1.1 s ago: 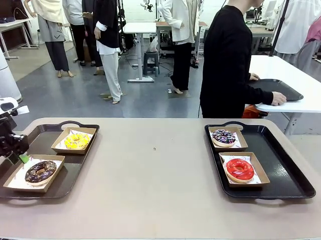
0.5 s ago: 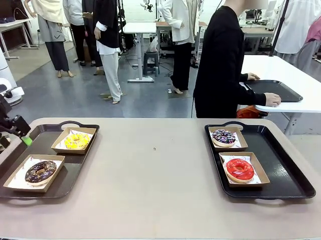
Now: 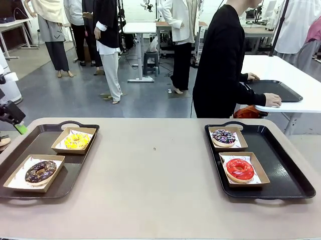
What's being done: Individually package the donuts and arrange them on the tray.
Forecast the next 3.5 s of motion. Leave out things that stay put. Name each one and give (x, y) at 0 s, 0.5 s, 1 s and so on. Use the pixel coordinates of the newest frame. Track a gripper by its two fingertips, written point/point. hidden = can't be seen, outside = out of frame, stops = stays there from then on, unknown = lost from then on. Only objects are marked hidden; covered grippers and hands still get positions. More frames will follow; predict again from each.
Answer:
robot's left gripper: (23, 133)/outside (23, 134)/outside (20, 100)/(6, 115) outside outside stops

